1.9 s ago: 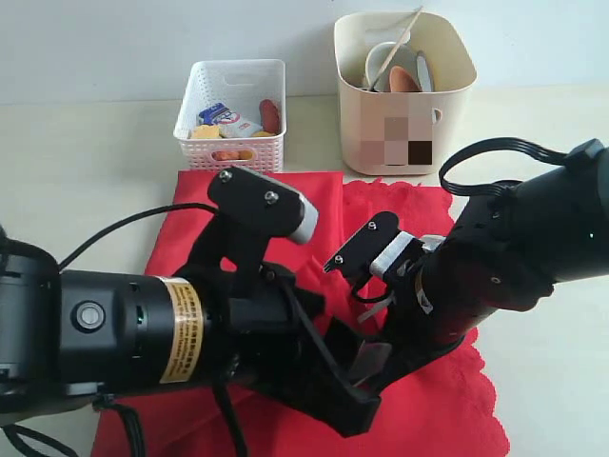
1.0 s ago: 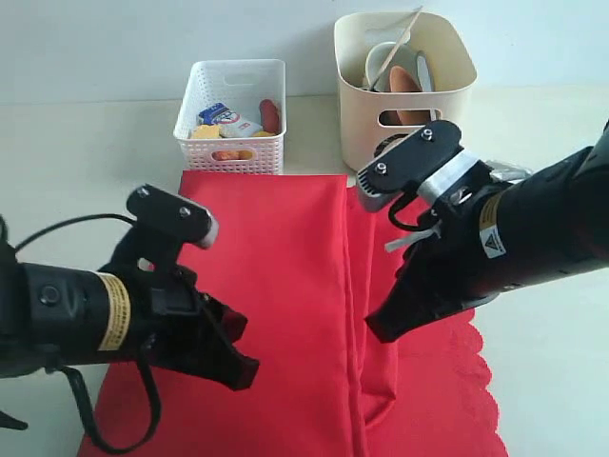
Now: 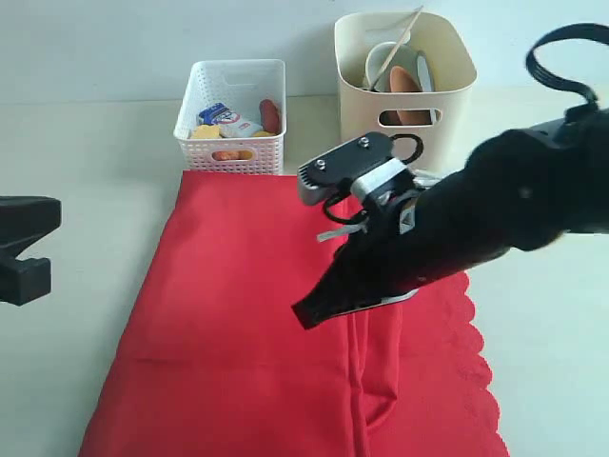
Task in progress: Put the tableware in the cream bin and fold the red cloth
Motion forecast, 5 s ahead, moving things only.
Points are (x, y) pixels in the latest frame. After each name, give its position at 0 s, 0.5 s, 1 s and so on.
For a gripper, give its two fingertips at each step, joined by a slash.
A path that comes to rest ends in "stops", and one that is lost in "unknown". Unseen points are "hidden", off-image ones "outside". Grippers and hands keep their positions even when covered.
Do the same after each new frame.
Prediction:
red cloth: (299, 329) (299, 329) (354, 328) (385, 326) (417, 325) (468, 297) (522, 253) (539, 242) (542, 240) (555, 222) (558, 218)
robot's left gripper: (58, 215)/(59, 215) (47, 223)/(48, 224) stops
robot's right gripper: (330, 290)/(330, 290) (282, 360)/(282, 360) (383, 367)/(383, 367) (396, 296)/(396, 296) (364, 312)/(365, 312) (487, 282)/(487, 282) (605, 242)/(605, 242) (574, 151)/(574, 151) (538, 218)/(538, 218) (585, 191)/(585, 191) outside

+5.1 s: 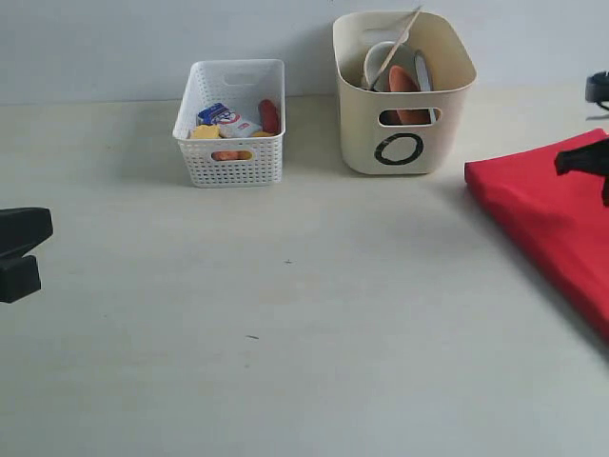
red cloth: (558, 218) (554, 208) (552, 203) (547, 197) (537, 187) stops
robot's left gripper: (49, 222)/(50, 222) (50, 222)/(50, 222) (50, 222)/(50, 222) (50, 222)/(50, 222) (52, 219)/(53, 219) (58, 216)/(58, 216) outside outside outside outside outside
robot's right gripper: outside (569, 188)/(569, 188) (538, 145)/(538, 145) (569, 193)/(569, 193) (528, 151)/(528, 151) (559, 64)/(559, 64) outside (590, 35)/(590, 35) (583, 66)/(583, 66) stops

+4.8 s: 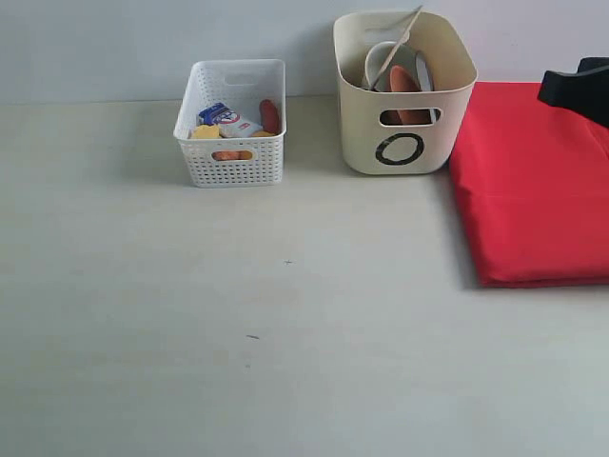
robot's right gripper: (583, 66)/(583, 66) (583, 66)/(583, 66) (583, 66)/(583, 66) (583, 66)/(583, 66) (583, 66)/(583, 66) (582, 105)/(582, 105) outside outside outside outside outside

